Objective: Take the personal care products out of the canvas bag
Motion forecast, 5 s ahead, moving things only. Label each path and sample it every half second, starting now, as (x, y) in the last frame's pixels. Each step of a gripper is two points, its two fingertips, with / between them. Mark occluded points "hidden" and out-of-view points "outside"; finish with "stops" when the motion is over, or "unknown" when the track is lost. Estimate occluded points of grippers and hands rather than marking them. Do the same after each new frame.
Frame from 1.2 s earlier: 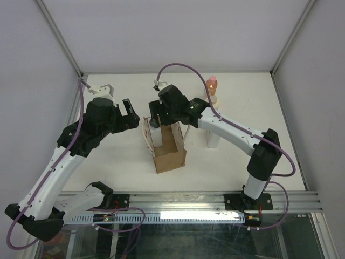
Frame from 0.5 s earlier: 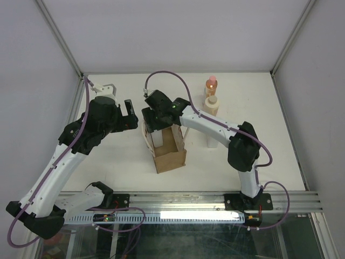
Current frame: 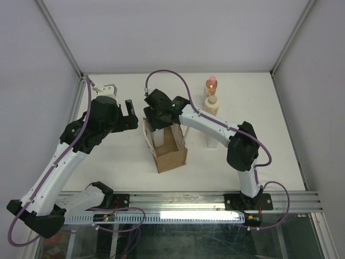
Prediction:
white bottle with dark cap: (157, 133) (157, 133) (157, 134) (160, 129) (171, 116) (190, 132) (216, 154) (217, 147) stops
robot's left gripper: (115, 122)/(137, 119) (115, 122)/(137, 119) (116, 122)/(137, 119) (116, 122)/(138, 119) (119, 122)/(140, 117) (123, 128)/(143, 124) (122, 131)/(142, 125) (121, 124)/(141, 118) (123, 119)/(143, 114) (123, 116)/(144, 112) (119, 104)/(141, 102)
robot's right gripper: (152, 129)/(161, 126) (151, 130)/(161, 126) (151, 134)/(162, 130) (154, 130)/(162, 127) (174, 109)/(183, 109) (198, 130)/(207, 128) (216, 154)/(226, 153) (213, 146)/(223, 146) (213, 146)/(223, 146) (210, 143)/(227, 142) (219, 106)/(242, 107)

